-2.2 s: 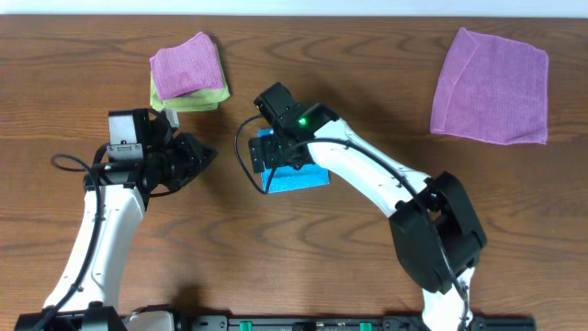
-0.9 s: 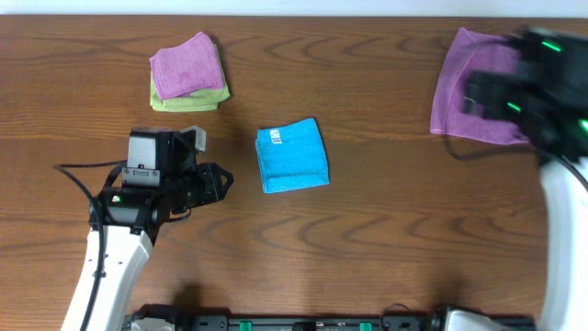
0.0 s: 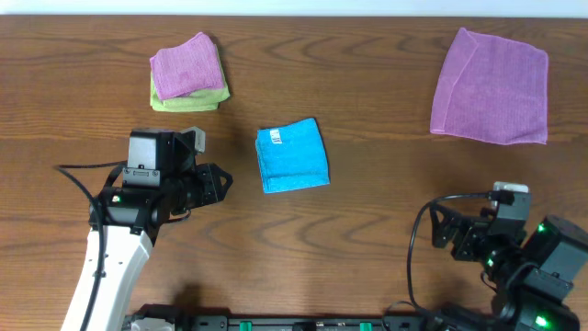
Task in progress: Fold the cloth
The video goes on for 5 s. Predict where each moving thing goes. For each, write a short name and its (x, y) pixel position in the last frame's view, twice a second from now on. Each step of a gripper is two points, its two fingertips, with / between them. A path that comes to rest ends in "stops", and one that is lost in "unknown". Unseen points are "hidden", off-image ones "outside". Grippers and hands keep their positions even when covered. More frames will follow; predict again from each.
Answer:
blue cloth: (292, 155) (292, 155) (292, 155) (292, 155) (292, 155) (292, 155) (292, 155) (292, 155) (292, 155) (292, 155) (286, 142)
robot's left gripper: (220, 181)/(231, 178) (220, 180)/(232, 178) (219, 178)/(232, 178) (219, 178)/(232, 178) (219, 178)/(232, 178) (207, 180)/(245, 176) (206, 190)/(239, 168) (275, 220)/(290, 179) (296, 197)/(305, 159) (293, 195)/(300, 156) (289, 171)/(289, 170)
robot's right gripper: (433, 206)/(478, 210) (398, 213)/(439, 210) (391, 215)/(432, 212) (393, 206)/(434, 200) (384, 233)/(422, 225) stops

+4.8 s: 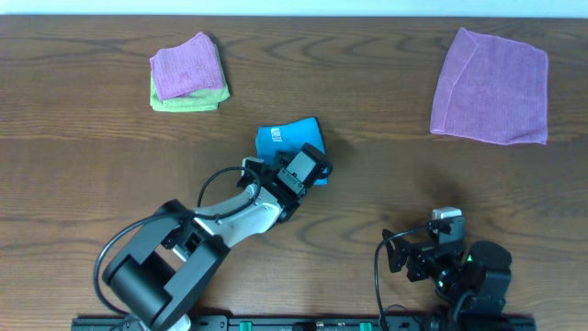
blue cloth: (291, 153) (278, 126) (265, 100) (222, 69) (179, 38) (174, 28) (179, 36) (183, 42) (187, 47) (190, 52) (191, 52)
robot's left gripper: (290, 181)/(294, 154) (292, 164)/(292, 163) (256, 99)/(256, 98) (187, 50)/(186, 49) (170, 24)/(169, 23) (167, 16)/(167, 15) (176, 24)/(176, 23) (181, 37)/(182, 34) (179, 55)/(190, 25) (187, 58)/(190, 51) (178, 73)/(189, 45)
robot's right gripper: (385, 232)/(424, 225) (385, 232)/(424, 225) (385, 232)/(424, 225) (385, 232)/(424, 225) (388, 231)/(428, 225) (399, 227)/(442, 225) stops

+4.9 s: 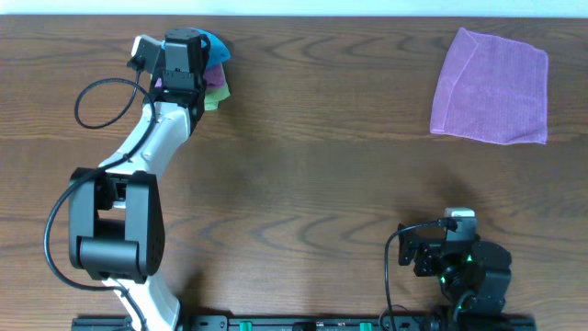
robot's left gripper: (180, 63)/(186, 46) (178, 85)/(188, 55) (169, 98)/(167, 65) (170, 91)/(166, 60) (176, 87)/(172, 58) (168, 84)/(165, 68) (170, 78)/(170, 78) (163, 83)/(163, 83) (185, 97)/(176, 55) (189, 92)/(180, 65) (171, 77)/(171, 76)

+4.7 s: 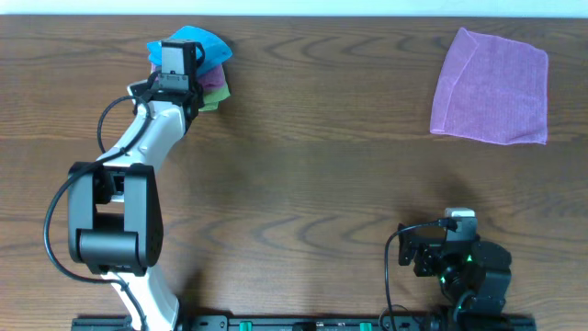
robot's left gripper: (182, 86)/(176, 68) (173, 82)/(168, 69) (176, 82)/(166, 57) (195, 86)/(186, 63) (187, 80)/(187, 79) (185, 64)/(185, 63) (190, 95)/(177, 61) (146, 69)/(151, 23) (103, 206)/(147, 175) (140, 242)/(186, 237) (145, 240)/(191, 237)

